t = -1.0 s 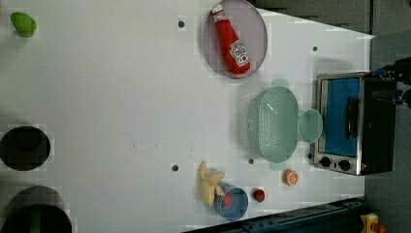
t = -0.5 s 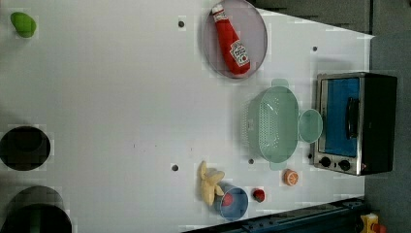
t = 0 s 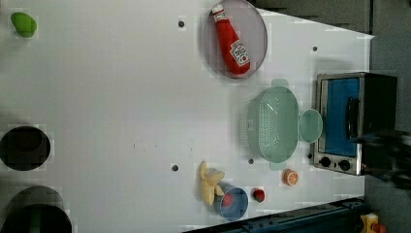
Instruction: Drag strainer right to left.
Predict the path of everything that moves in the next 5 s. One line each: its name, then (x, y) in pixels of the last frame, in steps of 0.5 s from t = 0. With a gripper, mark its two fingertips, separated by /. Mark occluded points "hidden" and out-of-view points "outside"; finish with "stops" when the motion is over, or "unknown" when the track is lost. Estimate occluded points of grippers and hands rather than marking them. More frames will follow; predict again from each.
green plastic strainer: (272, 125) (272, 125) (272, 125) (270, 124) (265, 123) (257, 122) (241, 121) (223, 122) (207, 117) (186, 117) (174, 117)
black robot gripper: (353, 140)/(362, 170) (285, 135)/(295, 162) (266, 107)/(270, 134) (258, 110)/(259, 137) (253, 110)/(254, 139) (243, 108)/(243, 137) (227, 106)/(226, 137) (206, 107)/(208, 139) (189, 101)/(191, 133) (166, 100)/(167, 133) (145, 99)/(147, 131)

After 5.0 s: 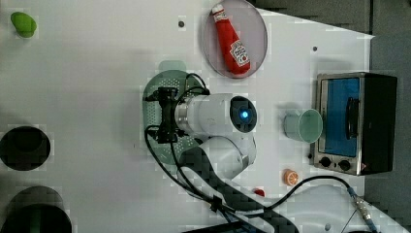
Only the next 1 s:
green plastic strainer: (173, 117) (165, 121) (163, 123)
black robot gripper: (144, 99)/(145, 131) (137, 106)/(141, 140) (156, 107)/(164, 142)

